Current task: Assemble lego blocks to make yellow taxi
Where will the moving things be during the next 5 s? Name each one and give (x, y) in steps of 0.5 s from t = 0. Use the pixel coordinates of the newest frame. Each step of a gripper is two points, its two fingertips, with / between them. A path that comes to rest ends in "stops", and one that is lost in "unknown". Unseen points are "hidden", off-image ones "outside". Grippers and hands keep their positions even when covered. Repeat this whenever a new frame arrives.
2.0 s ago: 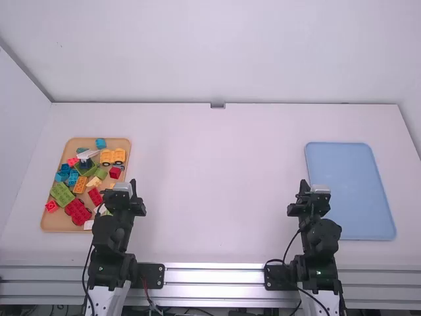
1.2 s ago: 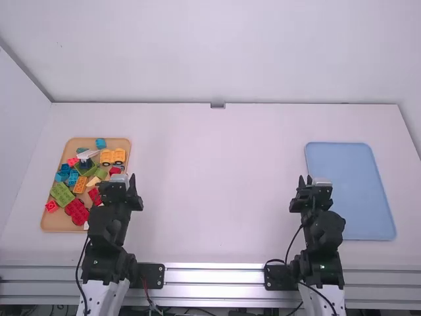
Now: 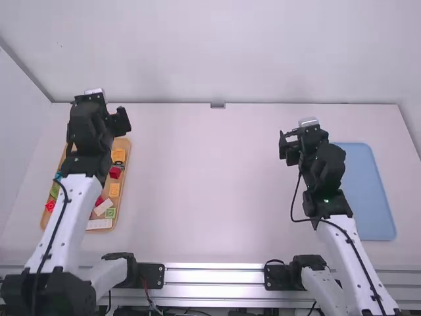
yellow wheeled car base: (112, 157) (112, 157) (112, 157) (112, 157) (112, 157) (112, 157) (112, 157) (112, 157) (112, 157) (117, 146) (141, 135)
robot's left gripper: (93, 114)/(120, 109) (85, 94)/(113, 85) (87, 110)/(112, 98) (104, 143)/(118, 122) (114, 153)/(122, 134) (118, 161)/(123, 141) (118, 164)/(121, 145) (119, 164)/(120, 146) (120, 162)/(120, 149) (112, 150)/(116, 137) (135, 139)/(148, 133)
robot's right gripper: (281, 131)/(309, 125) (274, 124)/(305, 115) (274, 125)/(305, 115) (273, 127)/(304, 117) (273, 130)/(303, 120) stops

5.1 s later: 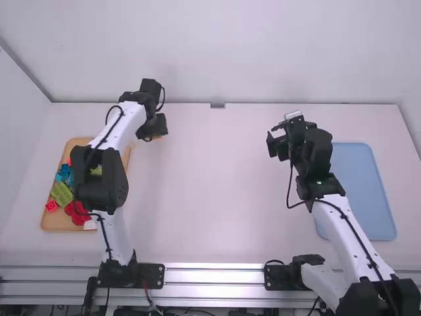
yellow wheeled car base: (151, 133) (204, 163) (210, 191) stops
robot's left gripper: (148, 135)/(162, 133) (192, 167)/(200, 177) (203, 186)/(204, 199) (201, 184)/(202, 205) (201, 174)/(205, 196) (170, 137)/(189, 148) (88, 162)/(111, 147) (82, 183)/(106, 168) (98, 184)/(106, 182) (104, 189)/(117, 187) (106, 191)/(120, 190)
robot's right gripper: (269, 132)/(298, 121) (272, 131)/(302, 121) (271, 132)/(301, 121) (271, 133)/(301, 123) (271, 133)/(301, 123) (271, 133)/(301, 123) (271, 133)/(301, 123) (269, 130)/(299, 119) (263, 127)/(293, 115) (262, 124)/(292, 112) (262, 123)/(292, 111)

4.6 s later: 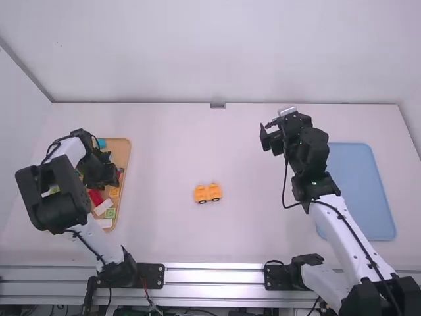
small yellow brick: (114, 190) (114, 190) (114, 190) (114, 190) (112, 180) (119, 137) (158, 137) (190, 137) (196, 138) (201, 140) (202, 139)
robot's left gripper: (105, 188)/(119, 186) (106, 191)/(118, 190) (105, 193)/(118, 192) (107, 197)/(117, 196) (107, 193)/(114, 192) (117, 152)/(124, 154) (175, 136)/(179, 141) (192, 138)/(194, 145) (204, 142)/(204, 149) stops
robot's right gripper: (262, 124)/(292, 112) (261, 123)/(292, 111) (259, 124)/(289, 111) (259, 123)/(289, 111) (254, 125)/(283, 111) (247, 126)/(274, 112) (223, 143)/(234, 119) (206, 149)/(207, 125) (201, 151)/(199, 131) (199, 147)/(199, 133) (199, 143)/(198, 136)

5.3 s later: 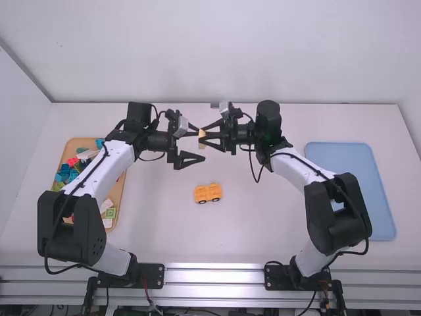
small yellow brick: (202, 139) (239, 142) (246, 162) (243, 171) (241, 180) (240, 184) (240, 187) stops
robot's left gripper: (203, 133)/(205, 158) (192, 126)/(201, 149) (181, 120)/(195, 141) (174, 112)/(193, 131) (172, 113)/(191, 131) (171, 113)/(190, 131) (171, 114)/(190, 132) (171, 115)/(190, 132) (171, 115)/(190, 132) (167, 112)/(187, 129) (169, 117)/(188, 134)
robot's right gripper: (200, 139)/(200, 132) (238, 136)/(243, 134) (243, 158)/(250, 155) (238, 178)/(245, 177) (243, 177)/(248, 183) (243, 185)/(244, 191) (241, 181)/(243, 197) (245, 178)/(248, 201) (257, 145)/(264, 172) (257, 135)/(278, 151) (236, 151)/(257, 132)

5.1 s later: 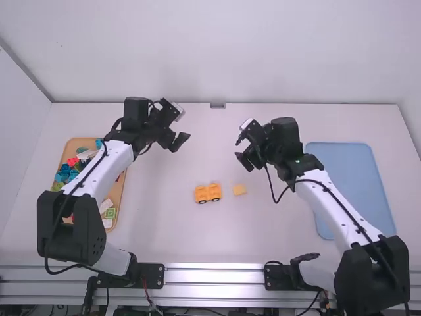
small yellow brick: (239, 190) (239, 190) (239, 190) (239, 189) (238, 184) (239, 175) (238, 170) (235, 170) (234, 171) (231, 170) (226, 170)
robot's left gripper: (170, 118)/(189, 135) (189, 143)/(194, 169) (197, 151)/(201, 179) (197, 155)/(201, 182) (197, 159)/(201, 186) (198, 170)/(202, 195) (198, 173)/(202, 198) (206, 181)/(208, 206) (205, 185)/(207, 204) (206, 186)/(207, 202) (207, 179)/(207, 195)
robot's right gripper: (236, 153)/(255, 131) (240, 180)/(244, 154) (241, 197)/(239, 173) (241, 195)/(240, 177) (238, 190)/(237, 184) (239, 181)/(239, 175) (236, 174)/(234, 168) (235, 175)/(234, 169) (235, 175)/(234, 168) (235, 175)/(233, 168) (229, 173)/(228, 167)

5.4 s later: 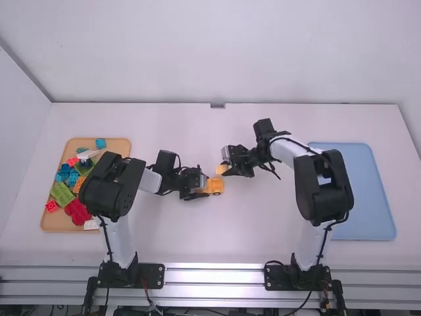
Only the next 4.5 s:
small yellow brick: (222, 169) (217, 176) stops
robot's right gripper: (223, 173)/(222, 167) (219, 181)/(218, 174) (219, 181)/(219, 175) (219, 181)/(219, 175) (219, 182)/(219, 175) (219, 182)/(219, 176) (221, 182)/(220, 176) (220, 182)/(220, 176) (219, 183)/(219, 175) (218, 183)/(218, 172)

